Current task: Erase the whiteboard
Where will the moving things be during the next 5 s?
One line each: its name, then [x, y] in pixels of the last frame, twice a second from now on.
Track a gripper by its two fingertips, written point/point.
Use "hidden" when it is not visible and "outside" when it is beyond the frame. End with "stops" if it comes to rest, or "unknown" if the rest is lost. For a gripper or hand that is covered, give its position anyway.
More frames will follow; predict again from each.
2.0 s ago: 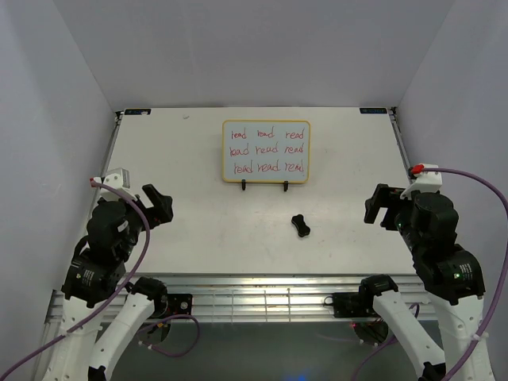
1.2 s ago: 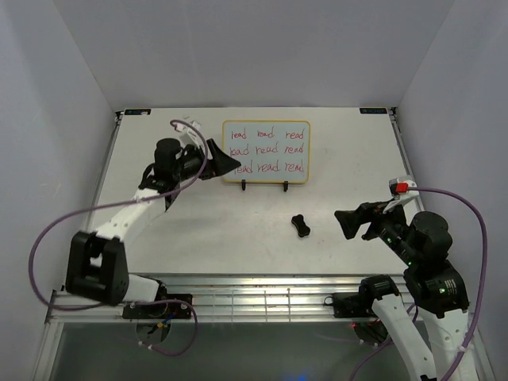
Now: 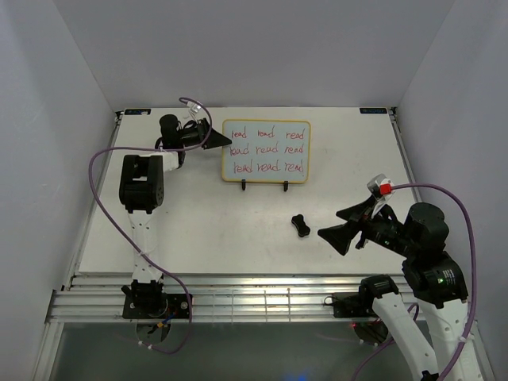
yellow-framed whiteboard: [266, 152] [266, 152] [266, 151] [264, 146] [254, 170] [241, 206] [231, 241] [234, 257] stops
robot's left gripper: [230, 141]/[231, 141] [230, 141]/[231, 141] [230, 142]/[230, 142] [229, 131]/[229, 131] [226, 104]/[226, 104] [210, 178]/[211, 177] [198, 220]/[199, 220] [200, 235]/[201, 234] stops
robot's right gripper: [319, 229]/[336, 212] [319, 233]/[336, 216] [319, 234]/[335, 216] [318, 235]/[334, 217] [331, 204]/[354, 203] [331, 186]/[354, 185] [298, 221]/[316, 217] [295, 229]/[309, 225] [294, 224]/[304, 220] stops

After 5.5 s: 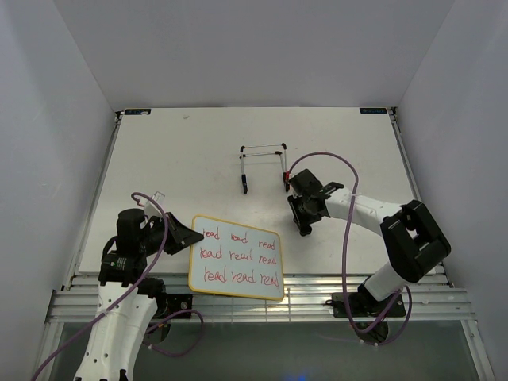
yellow-framed whiteboard: [236, 258] [236, 255] [236, 254] [236, 255] [237, 256] [237, 255] [232, 249] stops
black bone-shaped eraser: [302, 225] [256, 227] [202, 226] [206, 229] [218, 231] [251, 232] [237, 225] [214, 226] [205, 226] [213, 224] [211, 221]
robot's right gripper: [298, 224]/[305, 222] [254, 226]/[260, 222] [199, 226]/[205, 221] [204, 229]/[210, 225] [208, 229]/[213, 225] [256, 232]/[262, 230] [237, 227]/[243, 223] [203, 228]/[208, 223] [201, 228]/[205, 223] [213, 224]/[218, 220] [208, 222]/[213, 218]

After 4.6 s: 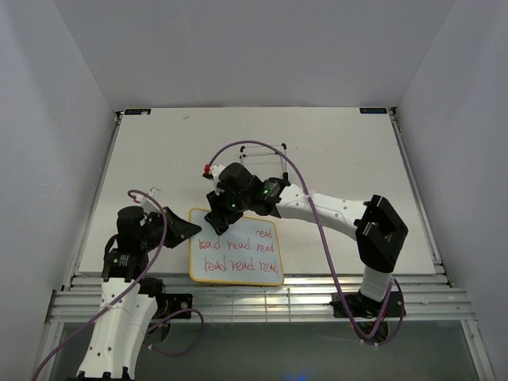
yellow-framed whiteboard: [235, 248] [233, 246] [235, 248] [233, 249] [226, 248] [216, 243] [225, 246] [229, 245] stops
black bone-shaped eraser: [216, 223] [209, 221] [230, 223] [263, 231] [261, 240] [241, 241] [260, 242] [246, 244] [217, 243] [214, 237] [206, 240]
robot's left gripper: [199, 228]/[200, 227] [198, 227]/[199, 226] [199, 229]/[200, 229] [198, 227]/[199, 227] [195, 223]/[196, 223] [187, 213]/[188, 212] [192, 220]/[193, 220] [195, 220]/[196, 219] stops
robot's right gripper: [214, 223]/[218, 219] [204, 222]/[209, 218] [227, 222]/[232, 220] [269, 233]/[274, 232] [258, 241]/[263, 239] [233, 240]/[238, 238] [260, 239]/[266, 237] [243, 243]/[248, 241] [192, 245]/[197, 241] [227, 229]/[233, 227] [203, 239]/[208, 236]

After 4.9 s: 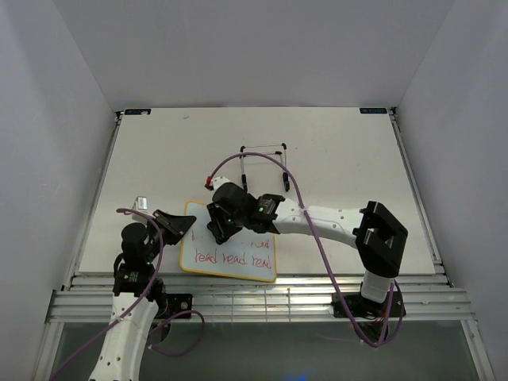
yellow-framed whiteboard: [228, 242] [228, 243] [229, 243] [229, 242] [229, 242] [232, 240] [231, 240] [230, 233] [232, 232] [234, 233] [228, 235]
black bone-shaped eraser: [217, 233] [195, 246] [203, 236] [202, 237] [200, 237] [217, 215] [212, 246] [185, 255] [217, 246] [266, 233] [250, 243]
robot's right gripper: [213, 233]/[219, 230] [188, 250]/[193, 246] [207, 225]/[213, 222] [202, 232]/[207, 228] [194, 242]/[199, 237] [216, 210]/[221, 207] [214, 250]/[219, 246] [176, 255]/[181, 250] [218, 245]/[224, 242] [263, 233]/[269, 231] [243, 244]/[249, 241]

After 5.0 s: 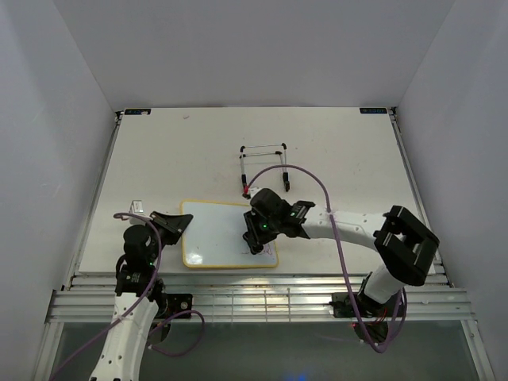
black bone-shaped eraser: [253, 243] [202, 246] [191, 250] [250, 227] [267, 228] [251, 242] [274, 235] [275, 234] [237, 257] [237, 249] [258, 238]
robot's right gripper: [248, 243]/[253, 241] [195, 246]/[201, 242] [189, 248]/[194, 244] [250, 226]/[255, 225] [264, 227]/[269, 226] [246, 244]/[251, 241] [272, 234]/[277, 232] [272, 232]/[277, 229] [231, 255]/[235, 251] [232, 249]/[238, 245] [257, 236]/[262, 234]

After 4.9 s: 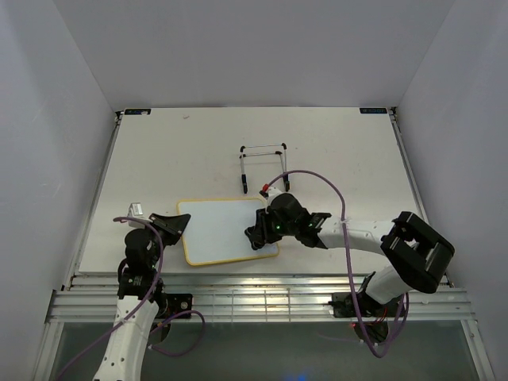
black bone-shaped eraser: [254, 238] [284, 233] [276, 249] [263, 252] [268, 249] [281, 244] [273, 249] [267, 252] [270, 250] [277, 245] [240, 227]
robot's right gripper: [252, 238]/[257, 236] [281, 232]/[287, 231] [274, 248]/[278, 246] [259, 251]/[264, 248] [265, 248]/[269, 246] [280, 242]/[285, 240] [270, 248]/[274, 246] [263, 252]/[267, 250] [266, 249]/[271, 247] [282, 245]/[287, 244] [253, 215]/[258, 213]

